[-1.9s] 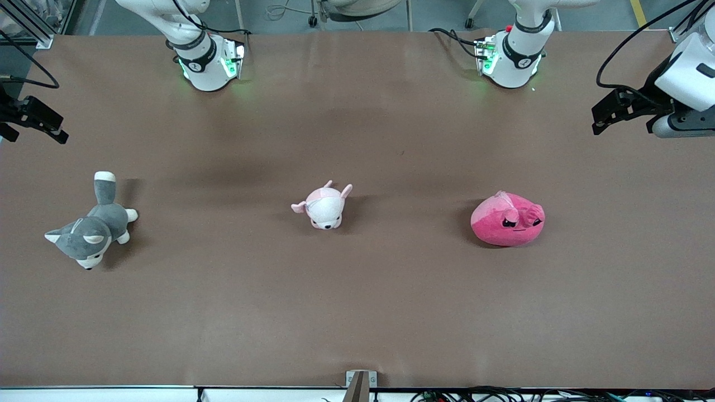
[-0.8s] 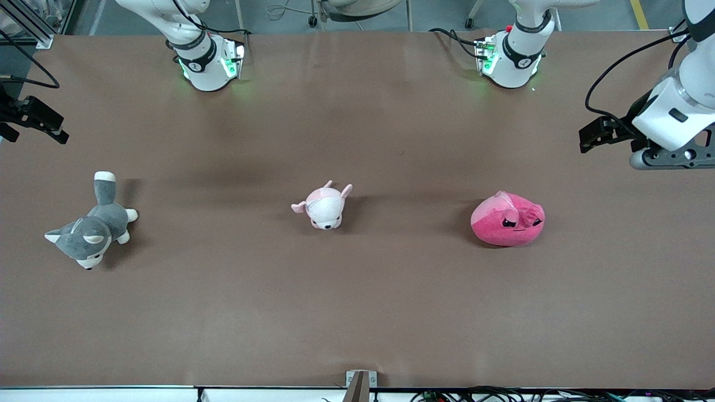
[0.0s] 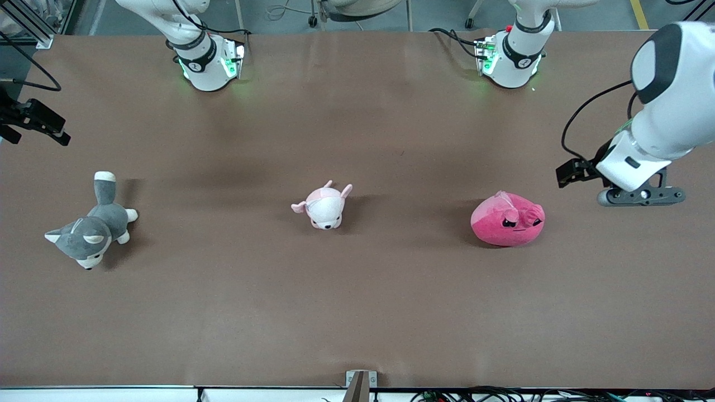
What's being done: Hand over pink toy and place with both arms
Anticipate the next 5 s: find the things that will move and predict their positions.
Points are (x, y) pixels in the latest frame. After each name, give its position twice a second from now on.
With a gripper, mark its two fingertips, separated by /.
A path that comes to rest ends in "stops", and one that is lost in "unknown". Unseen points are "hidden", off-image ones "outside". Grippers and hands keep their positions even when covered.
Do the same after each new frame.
bright pink round plush toy: (507, 220) (507, 220) (507, 220) (507, 220) (506, 219) (497, 205) (462, 179) (384, 147) (308, 151) (297, 160) (286, 168)
robot's left gripper: (562, 184)/(603, 183) (543, 210)/(577, 207) (535, 220)/(563, 215) (532, 220)/(551, 217) (533, 218)/(536, 218) (529, 196)/(532, 195) (487, 167)/(490, 166) (395, 133)/(399, 132) (321, 132)/(324, 131) (294, 146)/(297, 145) (292, 154)/(295, 153)
robot's right gripper: (20, 140)/(66, 142) (20, 140)/(66, 142) (20, 140)/(66, 142) (20, 140)/(66, 143) (20, 141)/(66, 143) (20, 141)/(66, 143) (28, 147)/(72, 149) (40, 150)/(85, 150) (88, 147)/(123, 141) (154, 142)/(176, 136) (187, 147)/(205, 142)

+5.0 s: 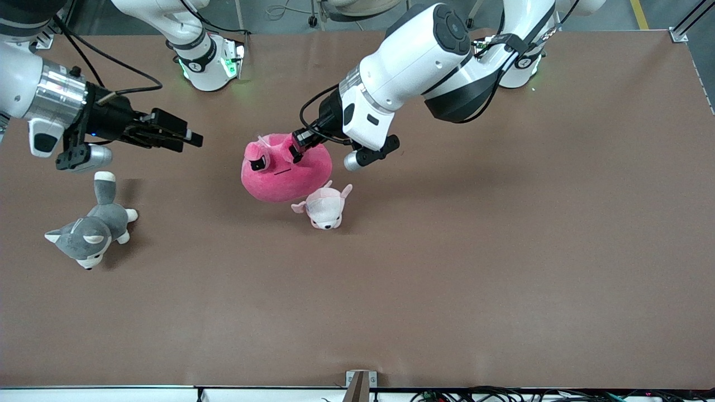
bright pink round plush toy: (286, 169) (282, 166) (278, 164) (276, 160) (276, 160) (279, 160) (266, 164) (262, 164) (237, 175) (216, 189) (206, 201)
robot's left gripper: (292, 154)/(295, 152) (286, 151)/(289, 150) (281, 150)/(283, 149) (278, 146)/(281, 145) (278, 146)/(280, 145) (278, 146)/(280, 145) (275, 147)/(283, 144) (274, 158)/(304, 148) (319, 184)/(355, 173) (384, 202)/(421, 190) (435, 205)/(475, 193)
robot's right gripper: (184, 147)/(203, 142) (216, 156)/(236, 151) (233, 160)/(254, 157) (236, 156)/(258, 153) (235, 152)/(257, 149) (243, 150)/(253, 149) (246, 146)/(250, 145) (246, 146)/(249, 145) (218, 159)/(222, 159) (197, 172)/(200, 172) (185, 193)/(189, 193)

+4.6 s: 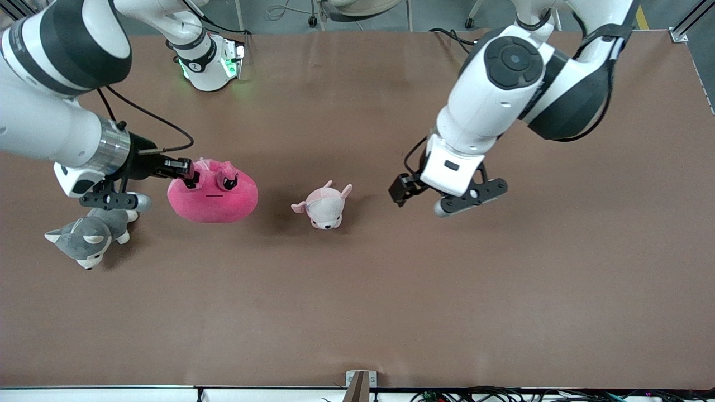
bright pink round plush toy: (212, 192) (204, 204) (196, 215) (190, 222) stops
robot's left gripper: (398, 203)/(435, 191) (438, 204)/(479, 193) (479, 218)/(519, 204) (504, 221)/(546, 210) (518, 218)/(561, 208) (524, 217)/(568, 208) (533, 218)/(577, 209) (561, 201)/(609, 193) (602, 155)/(656, 151) (610, 129)/(660, 125) (603, 120)/(653, 116)
robot's right gripper: (193, 177)/(197, 177) (183, 196)/(187, 196) (169, 211)/(172, 211) (167, 215)/(170, 214) (176, 212)/(179, 212) (178, 211)/(180, 210) (176, 210)/(179, 210) (156, 219)/(171, 218) (90, 223)/(121, 219) (17, 189)/(63, 187) outside/(42, 165)

